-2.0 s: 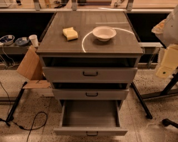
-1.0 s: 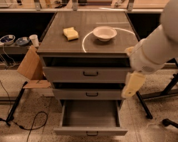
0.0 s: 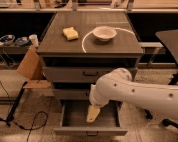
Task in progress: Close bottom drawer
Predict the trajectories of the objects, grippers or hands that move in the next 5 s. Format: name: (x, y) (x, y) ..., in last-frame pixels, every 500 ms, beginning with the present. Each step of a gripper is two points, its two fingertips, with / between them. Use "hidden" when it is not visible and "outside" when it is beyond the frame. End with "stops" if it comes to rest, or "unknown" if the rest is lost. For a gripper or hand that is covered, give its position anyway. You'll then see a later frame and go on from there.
grey bottom drawer with black handle: (91, 118) (91, 118) (91, 118) (91, 118) (91, 118) (91, 118) (91, 118) (91, 118) (91, 117) (91, 116) (91, 114)
robot gripper with yellow fingers: (90, 122)/(89, 120) (81, 126)/(81, 124) (74, 125)/(74, 123) (68, 123)/(68, 121) (64, 125)/(64, 123) (60, 129)/(61, 127) (59, 135)/(60, 133) (61, 140)/(61, 138) (62, 140)/(62, 138) (62, 138)/(62, 136) (62, 135)/(62, 134)

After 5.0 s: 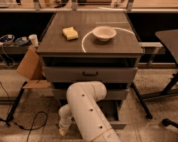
grey bottom drawer with black handle: (91, 114) (91, 113) (91, 111) stops
robot gripper with yellow fingers: (62, 135)/(62, 134) (61, 131)/(61, 130) (61, 130)/(61, 128) (61, 126)/(60, 124) (60, 123)/(59, 121) (59, 122)/(58, 120) (58, 121)/(57, 119) (58, 121)/(57, 120) (58, 121)/(58, 120) (58, 121)/(58, 119) (57, 120)/(58, 118)

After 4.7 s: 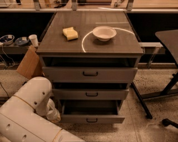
robot gripper with yellow fingers: (58, 121)/(59, 119) (57, 120)/(58, 117) (56, 118)/(56, 116) (55, 117)/(56, 115) (55, 117)/(56, 115) (55, 117)/(56, 115) (51, 112)/(52, 110) (50, 108)/(50, 105) (56, 112)/(57, 110) (63, 117)/(64, 114) (65, 121)/(66, 119)

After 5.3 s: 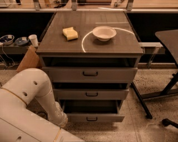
grey bottom drawer with black handle: (91, 110) (91, 110) (91, 110) (91, 110) (91, 110) (91, 109) (91, 108) (91, 108) stops
robot gripper with yellow fingers: (65, 124)/(66, 121) (63, 123)/(64, 121) (61, 123)/(62, 120) (60, 122)/(61, 120) (61, 121)/(61, 119) (61, 120)/(62, 117) (61, 117)/(62, 115) (60, 115)/(60, 113) (58, 114)/(59, 112) (57, 113)/(58, 111) (55, 114)/(56, 111)

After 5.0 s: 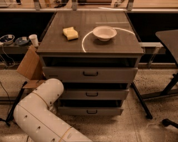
robot gripper with yellow fingers: (55, 114)/(56, 111) (57, 115)/(57, 113) (58, 114)/(59, 112) (59, 113)/(60, 111) (60, 112)/(61, 110) (61, 111)/(62, 109) (61, 110)/(62, 108) (62, 109)/(63, 108) (62, 109)/(63, 107) (60, 109)/(61, 107) (60, 108)/(61, 106)

